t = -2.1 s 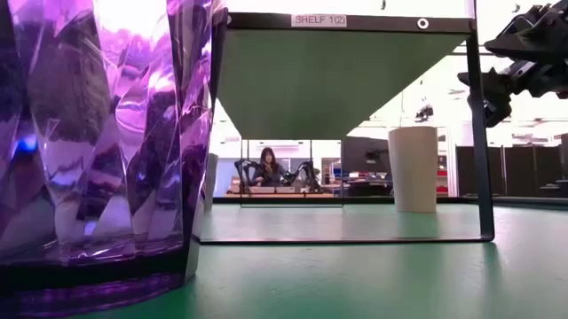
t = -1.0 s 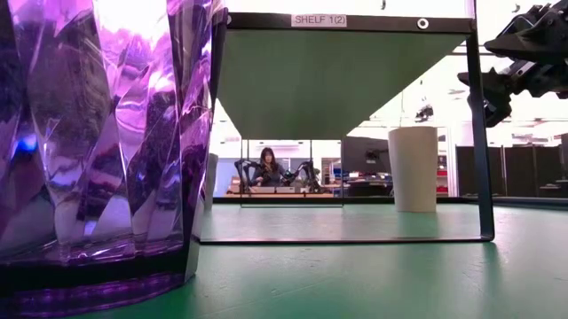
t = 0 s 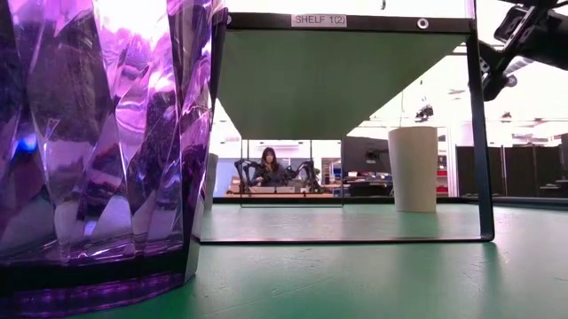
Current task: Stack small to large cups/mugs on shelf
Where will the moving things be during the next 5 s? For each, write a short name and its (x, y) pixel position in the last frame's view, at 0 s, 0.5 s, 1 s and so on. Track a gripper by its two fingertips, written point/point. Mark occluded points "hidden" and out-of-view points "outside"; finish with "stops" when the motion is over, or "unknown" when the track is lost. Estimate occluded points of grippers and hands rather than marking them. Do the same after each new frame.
right gripper: (448, 46)/(467, 30) (446, 40)/(464, 25) (456, 27)/(470, 21) (486, 12)/(488, 33) outside outside outside outside outside outside outside

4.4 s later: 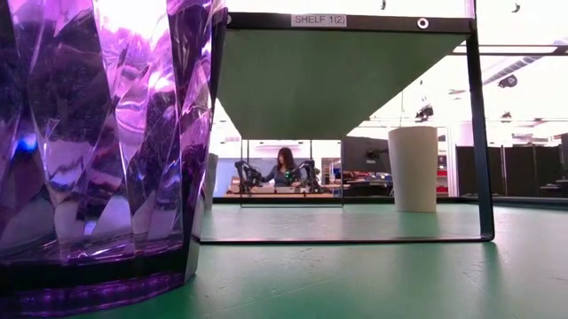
right gripper: outside outside outside (377, 68)/(405, 65) (320, 61)/(349, 58) (295, 60)/(324, 58) (292, 65)/(320, 64) (289, 70)/(316, 70) (288, 67)/(314, 67) (288, 57)/(313, 57) (321, 55)/(344, 55)

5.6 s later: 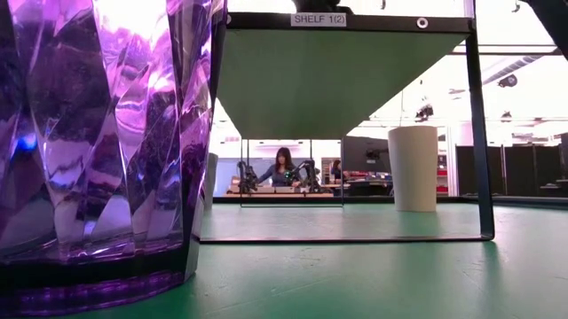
right gripper: (300, 51)/(321, 51) (289, 52)/(312, 52) (291, 52)/(316, 52) (296, 50)/(322, 50) (319, 40)/(348, 40) (353, 19)/(366, 19) (341, 8)/(362, 11) (338, 9)/(361, 11) (339, 5)/(360, 12) (348, 16)/(366, 19) (355, 27)/(372, 27)

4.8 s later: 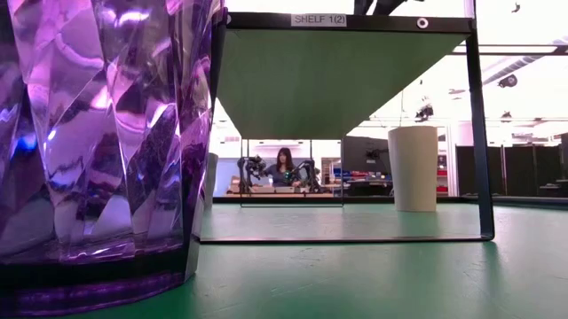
gray cup: (201, 182) (201, 182) (201, 182) (201, 182) hidden hidden (256, 24) (273, 24) (292, 31) hidden hidden
right gripper: (354, 25)/(371, 25) (357, 31)/(373, 31) (358, 32)/(374, 32) (358, 32)/(374, 32) (358, 33)/(375, 33) (362, 40)/(381, 40) (369, 55)/(390, 55) (365, 62)/(389, 62) (348, 64)/(372, 64) (335, 64)/(360, 64) (325, 64)/(349, 64)
left gripper: outside outside outside (185, 168)/(195, 165) outside outside (236, 18)/(245, 9) (251, 18)/(260, 9) (272, 28)/(282, 22) (280, 44)/(290, 39) (281, 50)/(291, 45)

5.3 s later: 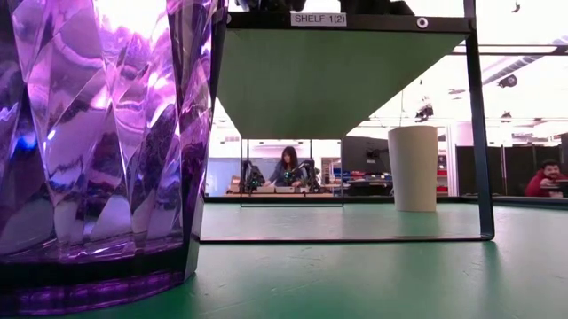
right gripper: (319, 64)/(343, 64) (309, 64)/(331, 64) (304, 62)/(319, 62) (305, 60)/(319, 60) (304, 58)/(318, 58) (304, 58)/(318, 58) (304, 60)/(320, 60) (310, 61)/(332, 61) (343, 62)/(368, 62) (392, 67)/(418, 68) (425, 91)/(446, 93)
left gripper: (282, 53)/(292, 49) (282, 55)/(292, 50) (282, 55)/(292, 50) (280, 55)/(291, 50) (273, 55)/(289, 50) (270, 55)/(288, 50) (270, 55)/(288, 50) (266, 55)/(284, 50) (244, 56)/(263, 52) outside outside

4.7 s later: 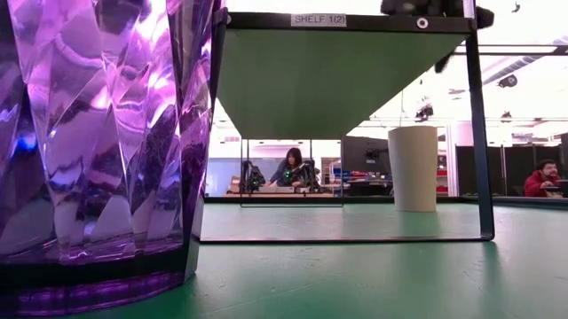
beige cup: (414, 168) (414, 168) (415, 168) (417, 168) (413, 131) (397, 62) (361, 13) (316, 10) (304, 13) stops
right gripper: (413, 71)/(438, 73) (433, 104)/(452, 106) (430, 120)/(445, 125) (427, 137)/(439, 144) (427, 108)/(436, 116) (413, 43)/(424, 50) (378, 1)/(393, 7) (338, 2)/(357, 9) (325, 3)/(345, 9) (322, 2)/(339, 7) (321, 2)/(334, 8)

